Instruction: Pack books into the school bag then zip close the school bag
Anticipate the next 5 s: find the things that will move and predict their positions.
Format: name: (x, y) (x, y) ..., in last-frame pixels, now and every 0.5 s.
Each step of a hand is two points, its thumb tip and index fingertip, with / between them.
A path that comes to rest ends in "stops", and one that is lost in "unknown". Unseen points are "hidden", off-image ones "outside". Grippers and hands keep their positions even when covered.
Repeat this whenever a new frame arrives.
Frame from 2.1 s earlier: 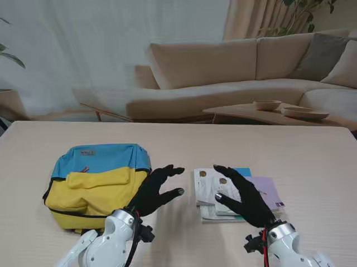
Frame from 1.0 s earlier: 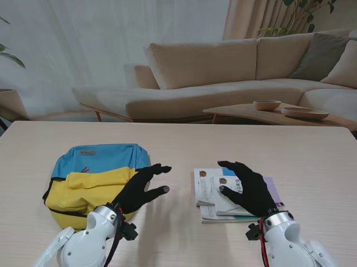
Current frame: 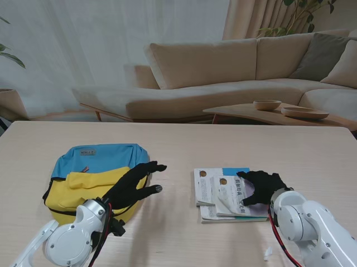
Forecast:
purple and white book: (248, 196) (248, 197) (249, 199) (249, 195) (246, 183) (227, 181) (198, 186) (182, 188) (174, 185) (164, 177) (162, 171)
blue and white book: (224, 186) (224, 186) (224, 186) (224, 185) (221, 178) stops
left hand: (161, 189)/(166, 167) (160, 187)/(164, 166) (159, 187)/(164, 166) (159, 187)/(163, 166) (159, 188)/(164, 166) (162, 193)/(168, 167) (168, 199)/(176, 168) (167, 197)/(171, 173) (161, 192)/(160, 172) (151, 185)/(148, 168) (148, 181)/(144, 164)
right hand: (243, 202)/(238, 174) (243, 202)/(238, 169) (245, 199)/(240, 168) (247, 188)/(245, 171) (247, 178)/(243, 166) (231, 177)/(227, 164) (203, 181)/(199, 169) (184, 183)/(181, 171) (181, 181)/(176, 162) (189, 176)/(187, 147) (195, 174)/(199, 146)

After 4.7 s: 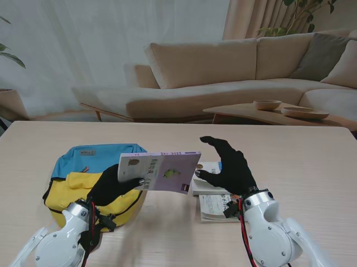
blue and yellow school bag: (98, 187) (98, 187) (98, 187) (98, 187) (98, 187) (98, 187) (98, 187) (99, 189) (103, 190) (108, 191) (113, 191)
purple and white book: (158, 172) (165, 171) (172, 170) (175, 171) (189, 164) (207, 159) (213, 160) (210, 162) (201, 175) (185, 194) (168, 214)
left hand: (143, 181)/(141, 165) (151, 181)/(147, 164) (158, 181)/(153, 164) (156, 185)/(152, 166) (143, 193)/(144, 170) (111, 205)/(119, 183) (88, 211)/(98, 189) (87, 205)/(95, 198) (92, 186)/(99, 182) (98, 177)/(106, 173) (105, 173)/(112, 167)
right hand: (197, 173)/(201, 139) (193, 174)/(198, 152) (189, 176)/(195, 164) (192, 176)/(199, 165) (205, 167)/(214, 158) (221, 163)/(230, 155) (227, 164)/(236, 157) (225, 167)/(234, 160) (217, 176)/(226, 167) (201, 192)/(209, 181) (182, 210)/(189, 197)

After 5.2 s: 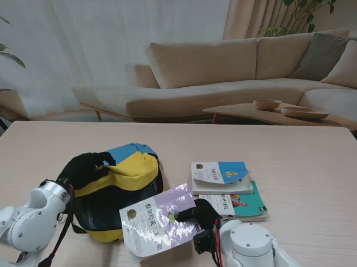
blue and yellow school bag: (115, 191) (117, 193) (119, 194) (120, 195) (122, 196) (123, 197) (123, 197) (124, 197) (126, 198) stops
purple and white book: (161, 221) (145, 214) (136, 205) (130, 197) (125, 190) (120, 186) (120, 186) (120, 186) (122, 187) (123, 188) (123, 190)
left hand: (107, 171)/(114, 165) (111, 174)/(118, 167) (114, 177)/(121, 169) (116, 180)/(123, 172) (119, 181)/(125, 173) (121, 182)/(127, 173) (120, 181)/(126, 173) (119, 180)/(125, 171) (119, 178)/(125, 169) stops
right hand: (176, 216)/(182, 203) (159, 208)/(166, 197) (149, 199)/(156, 189) (140, 193)/(147, 183) (130, 188)/(138, 178) (121, 183)/(130, 173) (122, 183)/(130, 173) (128, 183)/(134, 172) (134, 184)/(138, 172) (139, 185)/(141, 173) (145, 187)/(144, 177)

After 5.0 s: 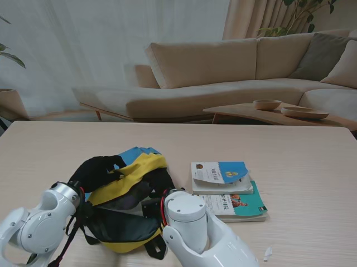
left hand: (119, 176)/(125, 167) (120, 175)/(126, 166) (122, 190)/(127, 181) (122, 204)/(126, 196) (126, 200)/(130, 187) (132, 192)/(135, 176) stops
right hand: (145, 187)/(144, 177) (152, 191)/(151, 184) (180, 183)/(178, 172) (196, 169)/(199, 156) (208, 161)/(211, 149) (215, 160)/(213, 147) (221, 175)/(213, 155) (224, 182)/(212, 156) (223, 181)/(212, 155) (222, 180)/(213, 155) (221, 178)/(216, 159)

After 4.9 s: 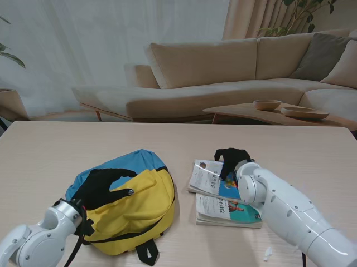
blue and white book: (220, 180) (221, 181) (231, 179) (222, 177) (202, 180) (186, 184) (180, 184) (165, 178) (153, 173) (163, 177) (166, 180)
left hand: (132, 192)/(136, 175) (131, 192)/(135, 176) (134, 193)/(139, 176) (151, 190)/(156, 166) (166, 189)/(172, 161) (168, 189)/(174, 172) (164, 187)/(167, 172) (150, 181)/(150, 165) (138, 176)/(135, 159) (147, 178)/(142, 159) (151, 180)/(145, 159)
right hand: (221, 179)/(216, 159) (223, 178)/(220, 162) (236, 175)/(226, 164) (229, 174)/(219, 162) (210, 177)/(199, 165) (191, 183)/(180, 170) (186, 183)/(174, 168) (189, 175)/(183, 153) (191, 168)/(191, 140) (183, 175)/(181, 153) (182, 178)/(186, 160)

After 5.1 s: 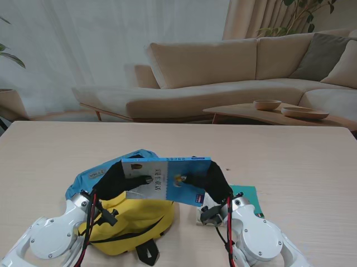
blue and white book: (166, 180) (175, 175) (190, 165) (198, 161) (199, 162) (195, 177) (178, 205) (163, 219) (148, 216) (141, 208) (134, 201)
left hand: (151, 180)/(146, 160) (147, 184)/(143, 162) (135, 202)/(140, 181) (130, 226)/(136, 206) (127, 212)/(133, 205) (122, 192)/(128, 186) (118, 178)/(124, 170) (117, 170)/(123, 162) (118, 170)/(124, 163) (120, 172)/(126, 165) (125, 176)/(129, 167)
right hand: (182, 179)/(187, 160) (189, 173)/(196, 160) (204, 163)/(212, 153) (211, 160)/(221, 151) (212, 161)/(221, 152) (210, 175)/(219, 162) (193, 198)/(200, 183) (177, 210)/(183, 195) (161, 208)/(169, 194) (153, 201)/(161, 189) (144, 193)/(152, 183)

